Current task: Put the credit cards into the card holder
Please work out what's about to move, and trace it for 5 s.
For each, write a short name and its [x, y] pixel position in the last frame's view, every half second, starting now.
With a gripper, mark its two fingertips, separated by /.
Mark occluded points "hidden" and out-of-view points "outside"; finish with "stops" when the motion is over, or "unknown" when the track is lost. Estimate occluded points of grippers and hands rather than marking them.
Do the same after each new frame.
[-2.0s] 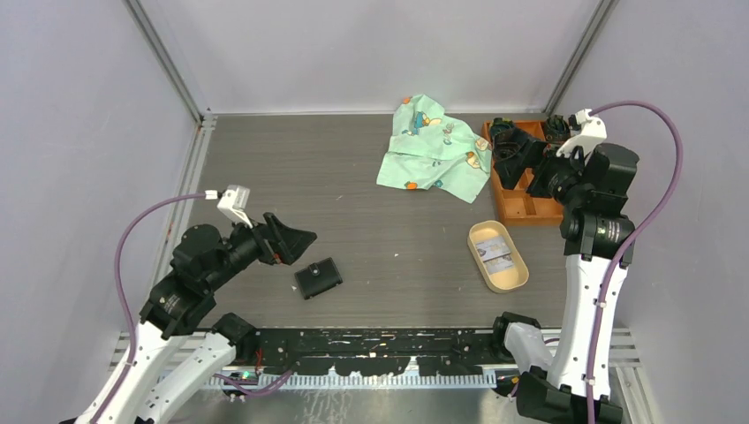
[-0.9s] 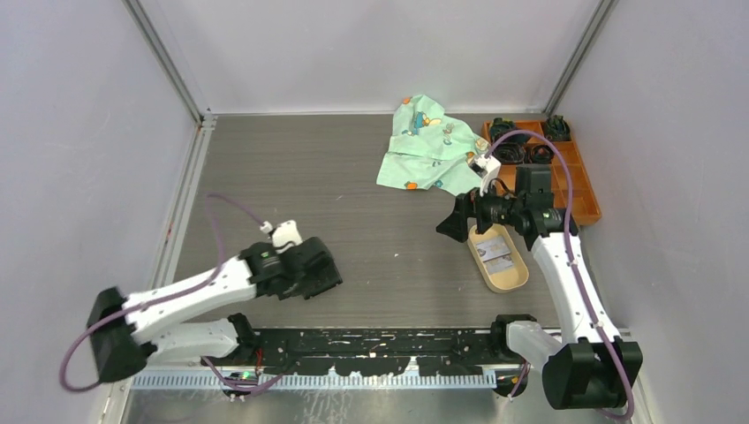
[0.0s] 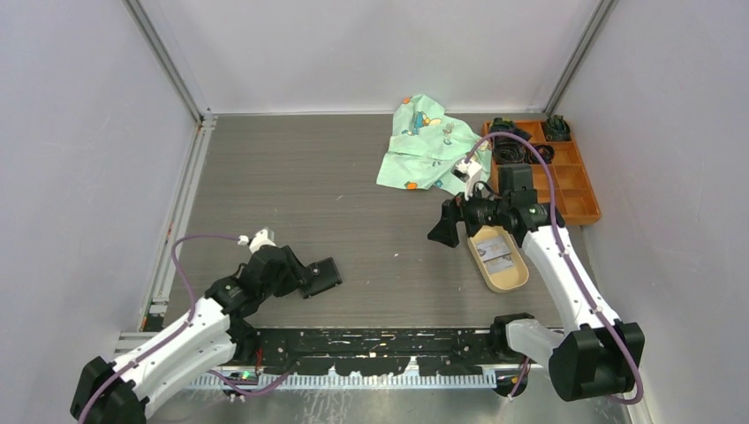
black card holder: [318, 278] [329, 278] [361, 274] [390, 278] [392, 278] [393, 278] [394, 279] [394, 280] [395, 277] [400, 264] [400, 256]
robot's left gripper: [297, 281]/[310, 274] [311, 280]/[313, 280] [348, 267]/[349, 267] [379, 265]/[380, 265] [380, 266]/[381, 266] [380, 266]/[380, 266] [378, 271]/[379, 271] [379, 271]/[379, 271] [379, 270]/[379, 270] [382, 261]/[383, 261] [378, 267]/[379, 267]
robot's right gripper: [429, 235]/[447, 217] [425, 240]/[441, 221] [408, 290]/[398, 261] [396, 281]/[391, 262] [398, 273]/[396, 268] [401, 264]/[401, 264] [398, 269]/[398, 253] [394, 279]/[393, 264] [394, 266]/[394, 265] [401, 253]/[401, 253] [410, 242]/[410, 241]

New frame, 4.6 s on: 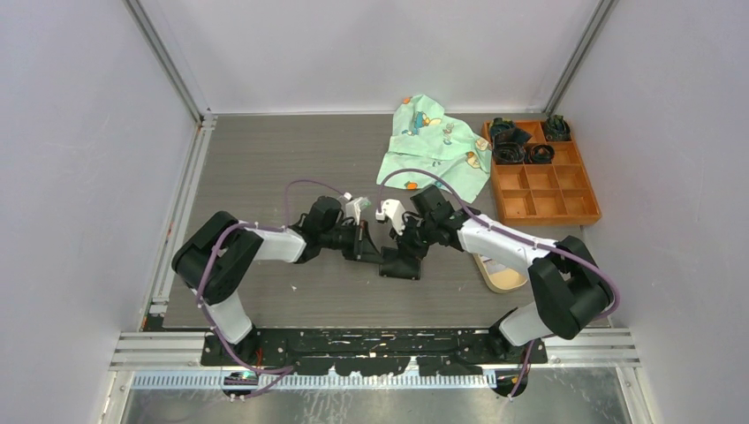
black card holder: [400, 264] [400, 255] [400, 247] [398, 248] [397, 254] stops
robot's left gripper: [382, 261]/[383, 261] [378, 267]/[378, 267] [372, 239]/[379, 241] [345, 246]/[359, 245] [358, 256]/[370, 255] [377, 246]/[389, 247] [387, 255]/[402, 255] [391, 254]/[408, 254] [395, 252]/[414, 252] [397, 256]/[406, 256] [396, 256]/[401, 256]
robot's right gripper: [401, 253]/[401, 252] [411, 241]/[411, 240] [412, 227]/[412, 227] [412, 222]/[412, 222] [424, 229]/[424, 229] [433, 241]/[443, 234] [421, 239]/[425, 237] [423, 247]/[424, 247] [412, 250]/[413, 250] [403, 250]/[406, 250] [420, 240]/[421, 240]

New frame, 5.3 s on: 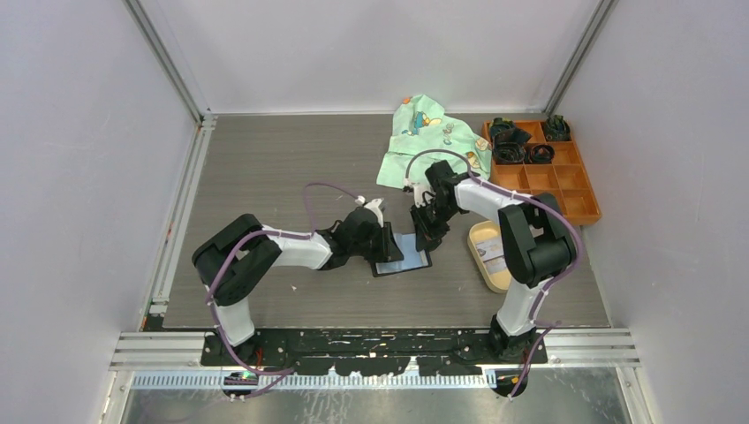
robot's left gripper: [396, 256]/[402, 256] [397, 257]/[409, 257] [398, 258]/[410, 257] [396, 257]/[406, 256] [371, 252]/[382, 251] [377, 251]/[390, 254] [379, 261]/[392, 263] [382, 261]/[395, 263] [370, 251]/[383, 254] [369, 258]/[384, 261] [382, 262]/[395, 264]
robot's right gripper: [417, 250]/[418, 249] [415, 250]/[415, 250] [402, 255]/[402, 255] [398, 249]/[401, 249] [412, 238]/[415, 237] [413, 249]/[419, 247] [409, 252]/[415, 250] [401, 252]/[406, 252] [387, 247]/[392, 249] [402, 244]/[408, 241] [410, 253]/[417, 250]

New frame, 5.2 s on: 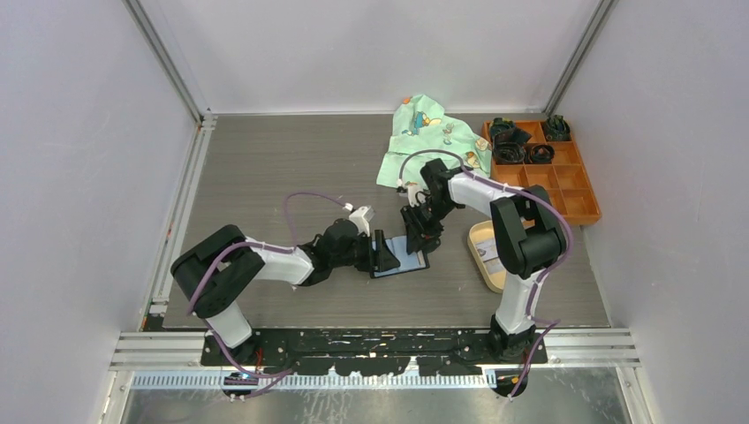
robot's left gripper: [386, 261]/[399, 262] [387, 261]/[401, 262] [387, 260]/[401, 262] [387, 260]/[401, 262] [389, 259]/[403, 261] [390, 259]/[403, 260] [384, 259]/[392, 261] [378, 259]/[385, 260] [374, 261]/[381, 261] [355, 251]/[366, 252] [368, 264]/[379, 265]
robot's right gripper: [408, 253]/[414, 251] [405, 251]/[411, 251] [411, 247]/[416, 247] [409, 251]/[414, 250] [406, 252]/[409, 252] [402, 254]/[404, 255] [392, 252]/[394, 254] [406, 242]/[409, 241] [406, 251]/[410, 250] stops

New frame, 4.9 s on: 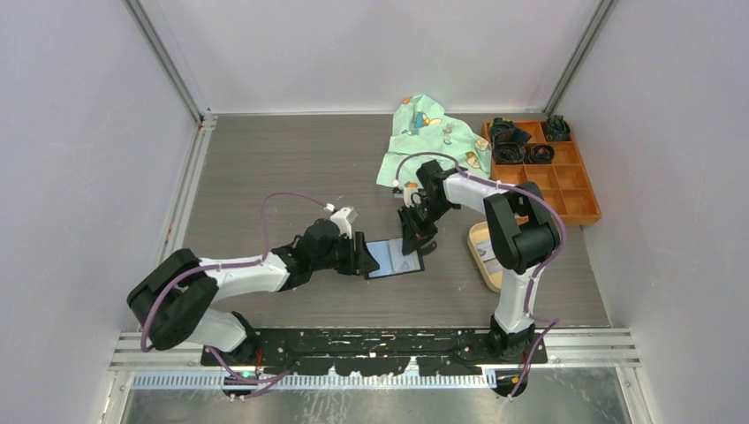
robot's left gripper: [367, 263]/[378, 265] [375, 262]/[386, 263] [361, 250]/[373, 254] [356, 253]/[367, 257] [352, 250]/[366, 255] [350, 255]/[363, 259] [351, 256]/[365, 260] [349, 259]/[363, 262] [339, 259]/[353, 263] [341, 262]/[355, 265] [354, 264]/[367, 267]
robot's right gripper: [404, 253]/[407, 253] [408, 251]/[416, 246] [403, 263]/[407, 249] [399, 255]/[399, 253] [400, 252]/[402, 247] [399, 257]/[402, 252] [394, 262]/[398, 257] [384, 260]/[388, 256] [355, 256]/[359, 251] [411, 244]/[415, 239] [407, 256]/[409, 253]

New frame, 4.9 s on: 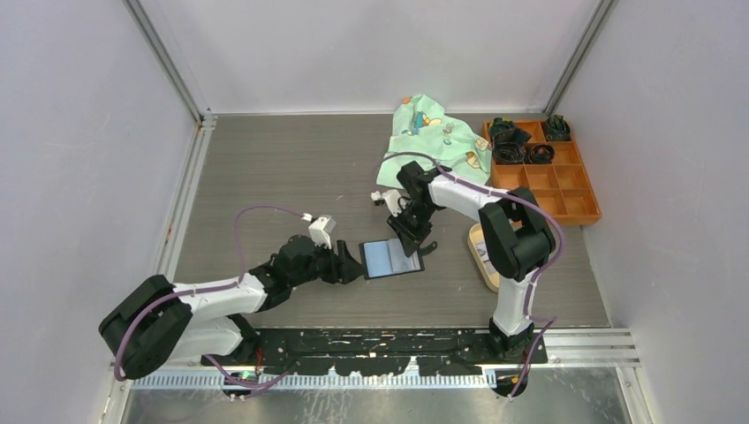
robot's left gripper: [352, 265]/[365, 268] [362, 265]/[374, 267] [372, 266]/[387, 273] [370, 263]/[387, 278] [376, 261]/[392, 278] [371, 259]/[387, 276] [376, 260]/[391, 277] [379, 258]/[393, 273] [380, 260]/[391, 270] [377, 262]/[388, 272] [368, 262]/[383, 274]
robot's right gripper: [407, 255]/[409, 253] [400, 256]/[402, 254] [393, 257]/[395, 255] [393, 257]/[395, 256] [393, 257]/[395, 256] [392, 257]/[394, 256] [392, 258]/[394, 256] [392, 258]/[394, 256] [391, 258]/[395, 255] [394, 247]/[396, 245] [381, 263]/[382, 262]

